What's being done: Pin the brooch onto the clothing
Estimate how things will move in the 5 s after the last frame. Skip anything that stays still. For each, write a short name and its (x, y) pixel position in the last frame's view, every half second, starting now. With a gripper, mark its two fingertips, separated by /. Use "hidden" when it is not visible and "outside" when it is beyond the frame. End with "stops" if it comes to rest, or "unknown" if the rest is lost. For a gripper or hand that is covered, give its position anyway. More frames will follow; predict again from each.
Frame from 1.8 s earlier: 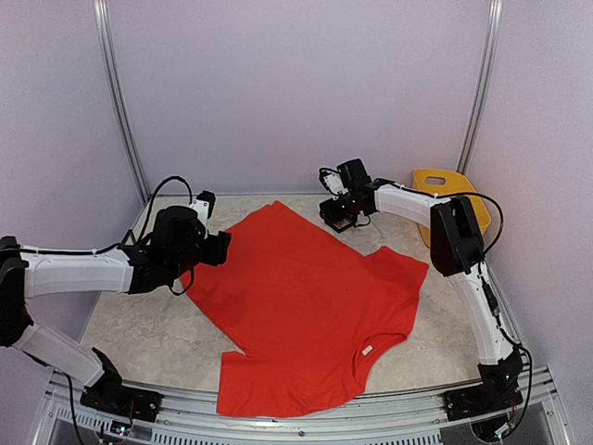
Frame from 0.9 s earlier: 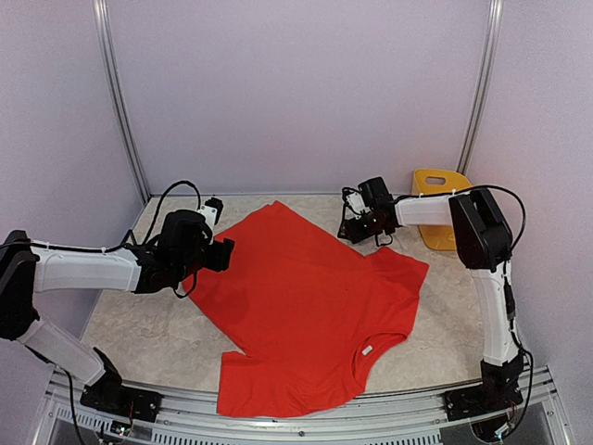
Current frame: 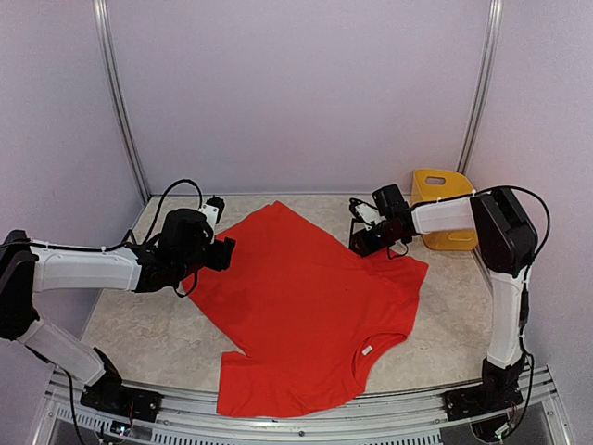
black hinged display case: (361, 235) (362, 235) (369, 234) (375, 233) (382, 232) stops
robot's left gripper: (209, 235)/(234, 243) (208, 235)/(233, 243) (209, 238)/(234, 246) (210, 238)/(234, 247) (210, 238)/(234, 247) (211, 240)/(235, 250) (211, 241)/(235, 250) (210, 241)/(234, 250) (227, 232)/(251, 244) (254, 207)/(269, 218) (252, 203)/(263, 230)
robot's right gripper: (353, 248)/(366, 242) (351, 244)/(365, 239) (369, 238)/(383, 236) (372, 241)/(380, 239) (372, 243)/(379, 241) (377, 242)/(378, 242) (374, 226)/(375, 226) (376, 229)/(377, 229) (324, 221)/(324, 220) (299, 223)/(299, 222) (295, 190)/(295, 189)

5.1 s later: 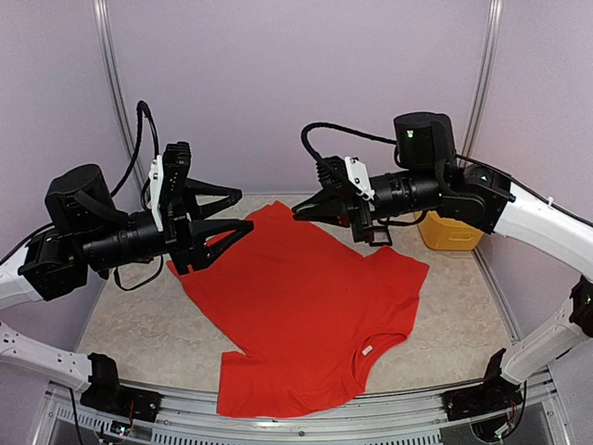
round white brooch: hidden (299, 228) (299, 204) (294, 207) (292, 207) (290, 211) (290, 212) (289, 214) (288, 216) (299, 263) (312, 291)
robot's left gripper: (244, 196)/(254, 225) (257, 248)/(267, 279) (283, 233)/(292, 254) (288, 218)/(292, 226) (288, 217)/(290, 221) (287, 216)/(291, 229) (288, 223)/(292, 235) (289, 229)/(289, 230) (288, 234)/(288, 234) (252, 252)/(261, 261) (250, 275)/(259, 282)
robot's right gripper: (295, 214)/(295, 213) (288, 237)/(288, 236) (279, 207)/(279, 207) (274, 213)/(274, 212) (272, 214)/(271, 213) (271, 217)/(270, 216) (269, 218)/(269, 217) (270, 216)/(270, 215) (268, 220)/(268, 219) (285, 253)/(286, 253) (318, 314)/(321, 311)

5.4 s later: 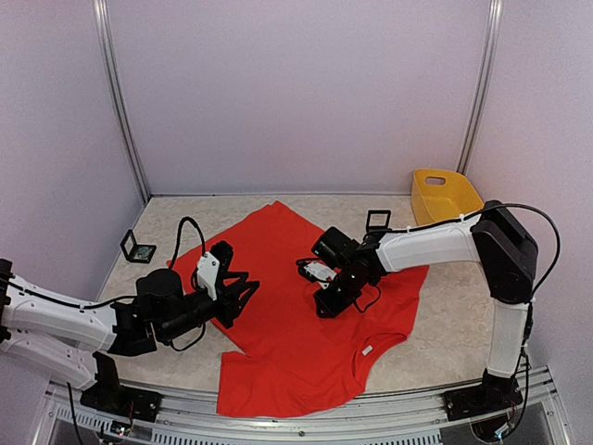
round white brooch: (322, 311) (323, 312) (324, 313) (319, 306) (309, 294) (293, 299) (294, 297) (291, 287) (287, 276) stops
robot's left gripper: (248, 275)/(258, 282) (246, 275)/(256, 282) (246, 276)/(255, 283) (245, 274)/(254, 282) (267, 282)/(274, 297) (284, 284)/(286, 302) (291, 299)/(291, 300) (288, 291)/(288, 292) (285, 280)/(285, 281) (282, 275)/(284, 286) (279, 272)/(280, 278)
robot's right gripper: (318, 315)/(324, 311) (319, 318)/(326, 313) (319, 313)/(323, 310) (322, 311)/(322, 311) (309, 288)/(309, 287) (295, 298)/(295, 297) (294, 296)/(294, 295) (304, 303)/(300, 271) (294, 282)/(292, 274) (291, 280)/(291, 279) (295, 283)/(295, 283)

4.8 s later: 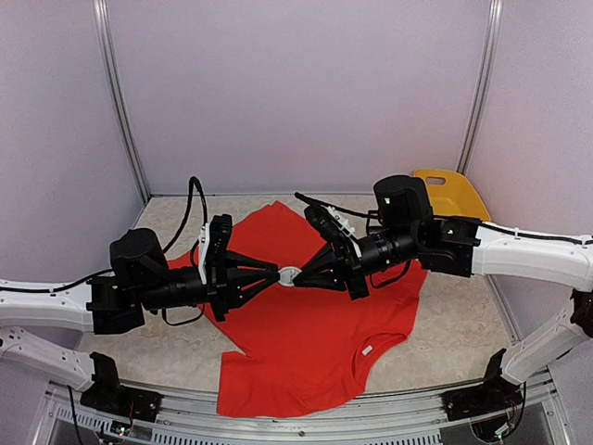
robot's left gripper: (277, 268)/(279, 274) (284, 278)/(284, 278) (284, 278)/(284, 278) (284, 280)/(284, 280) (282, 278)/(282, 278) stops
robot's right gripper: (295, 282)/(294, 281) (295, 282)/(295, 281) (293, 283)/(290, 270) (289, 279)/(288, 273) (285, 276)/(285, 274) (287, 287)/(283, 266) (287, 280)/(281, 258) (285, 283)/(279, 262) (282, 284)/(277, 268) (279, 279)/(278, 273) (287, 296)/(279, 272)

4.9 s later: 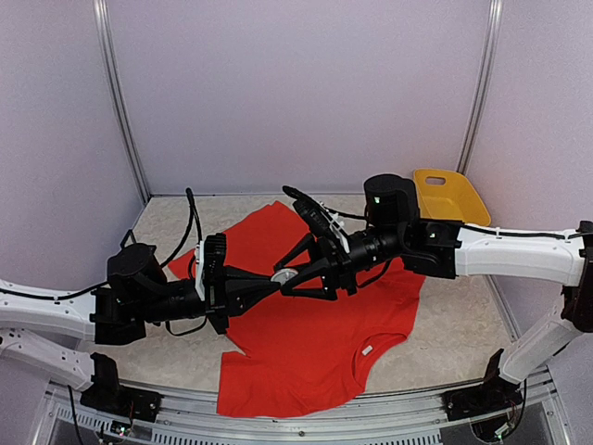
round white brooch: (285, 277) (282, 274) (282, 271) (318, 278) (332, 298) (331, 298) (322, 309) (312, 329) (305, 336) (308, 342) (304, 346)
robot's left gripper: (279, 282)/(279, 282) (277, 280)/(277, 280) (278, 276)/(278, 278) (243, 266)/(259, 275) (297, 313)/(305, 326) (300, 340)/(304, 356) (304, 351)/(304, 351) (302, 347)/(302, 347) (302, 344)/(302, 344) (300, 342)/(302, 350) (293, 328)/(295, 339)
robot's right gripper: (282, 291)/(276, 271) (292, 282)/(289, 273) (289, 275)/(289, 274) (322, 281)/(323, 281) (336, 300)/(336, 300) (335, 302)/(335, 301) (328, 313)/(328, 313) (316, 332)/(317, 332) (312, 341)/(312, 341) (311, 343)/(311, 343) (308, 349)/(308, 349)

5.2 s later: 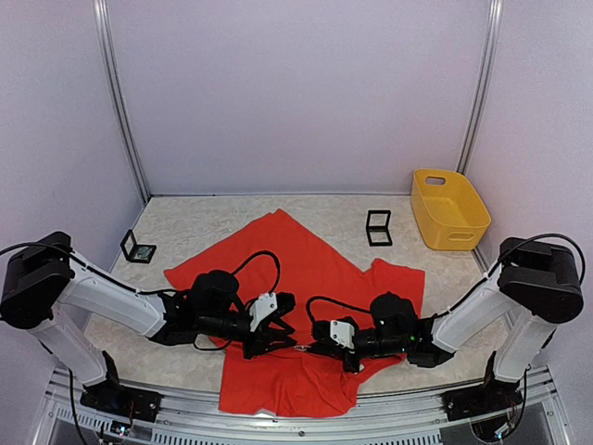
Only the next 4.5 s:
round white brooch: (302, 348) (301, 345) (302, 344) (302, 340) (302, 339) (301, 339) (301, 338) (301, 335) (300, 331) (300, 326)
robot's left gripper: (293, 333)/(295, 343) (288, 338)/(289, 350) (295, 343)/(295, 346) (295, 343)/(295, 343) (294, 342)/(294, 342) (293, 341)/(293, 341) (294, 340)/(294, 340) (293, 338)/(293, 338) (292, 335)/(292, 335) (293, 331)/(293, 331)
robot's right gripper: (308, 349)/(308, 349) (308, 347)/(308, 346) (307, 346)/(307, 346) (310, 351)/(310, 341) (318, 353)/(318, 353) (318, 355)/(320, 334) (305, 353)/(306, 330) (299, 342)/(299, 332) (297, 336)/(298, 331) (299, 330)/(300, 327)

